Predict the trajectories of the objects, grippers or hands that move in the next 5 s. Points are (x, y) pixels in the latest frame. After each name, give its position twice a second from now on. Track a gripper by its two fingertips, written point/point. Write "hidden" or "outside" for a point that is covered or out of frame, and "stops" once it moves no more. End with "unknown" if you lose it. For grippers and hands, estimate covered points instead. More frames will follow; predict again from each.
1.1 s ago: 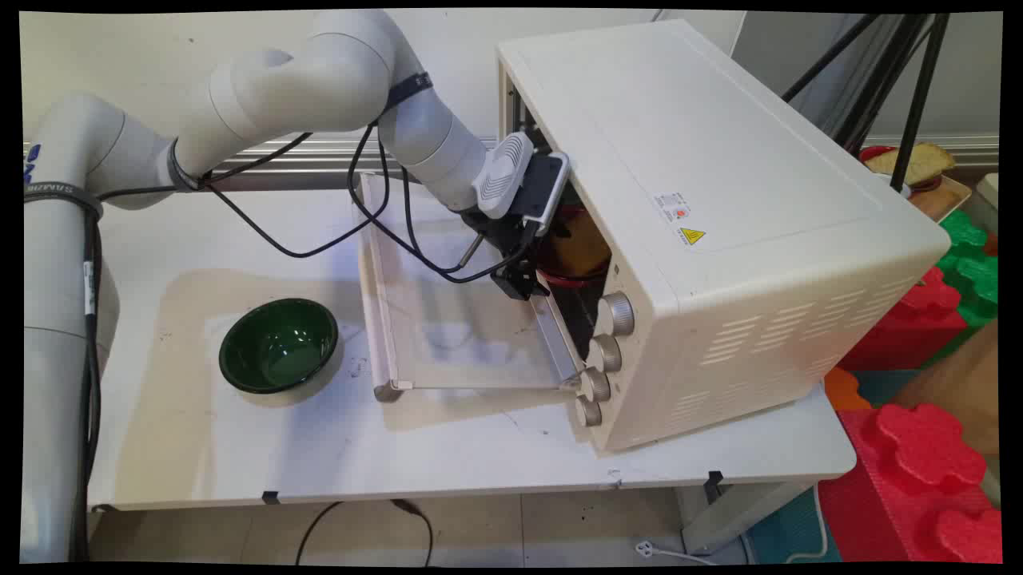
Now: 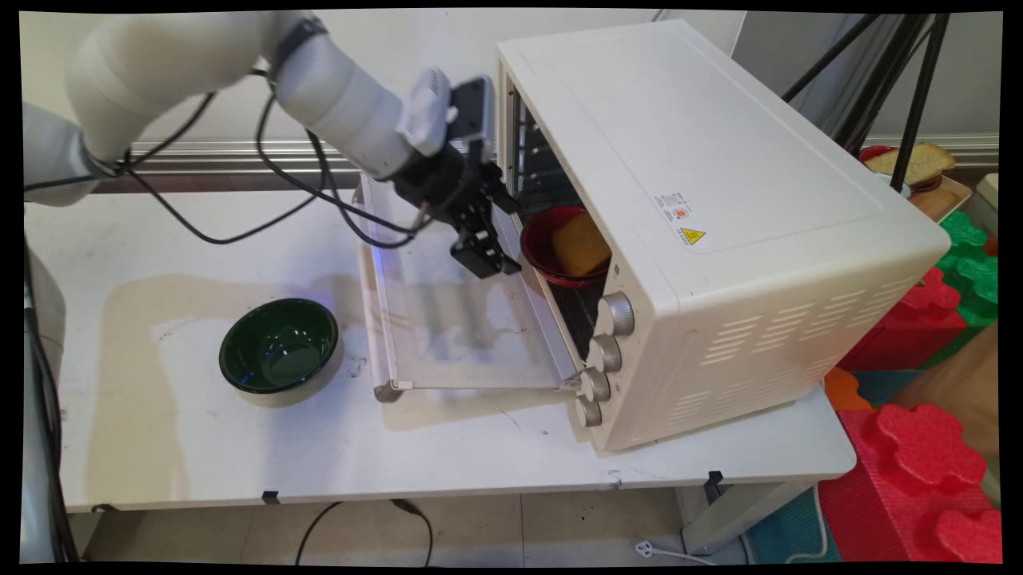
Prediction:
black robot gripper: (518, 268)/(518, 208) (473, 246)/(466, 188) (406, 232)/(396, 176) (353, 250)/(344, 195) (307, 269)/(299, 215) (310, 302)/(301, 248) (313, 334)/(304, 281) (332, 344)/(322, 293) (345, 345)/(337, 307) (355, 335)/(352, 318) (367, 323)/(364, 308)

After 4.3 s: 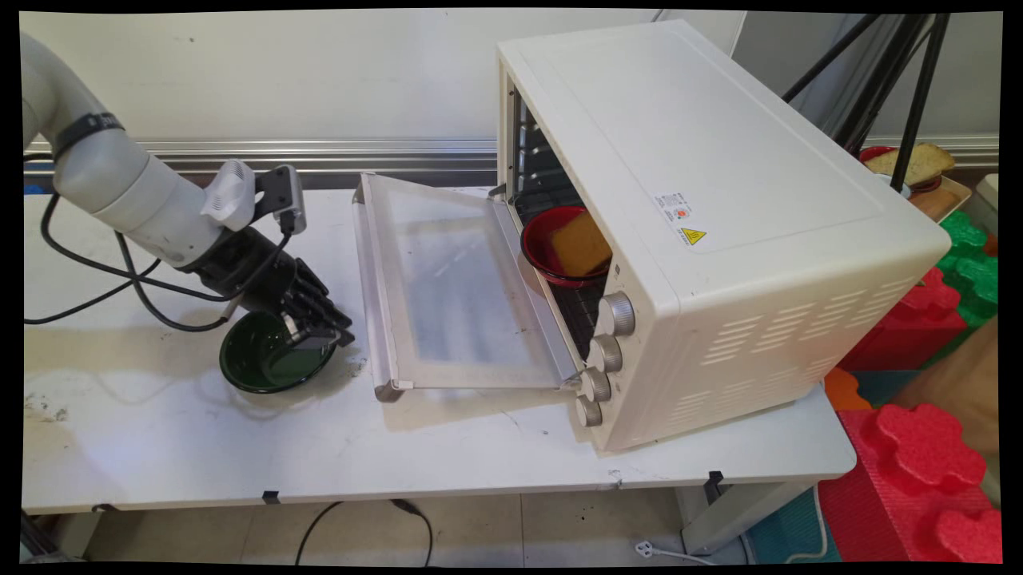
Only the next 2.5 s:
glass oven door: (457, 287) (462, 285) (466, 282) (476, 267) (487, 250) (492, 241)
black robot gripper: (352, 339)/(348, 321) (363, 327)/(360, 311) (374, 315)/(372, 302) (400, 285)/(398, 274) (428, 253)/(425, 243) (443, 236)/(440, 227)

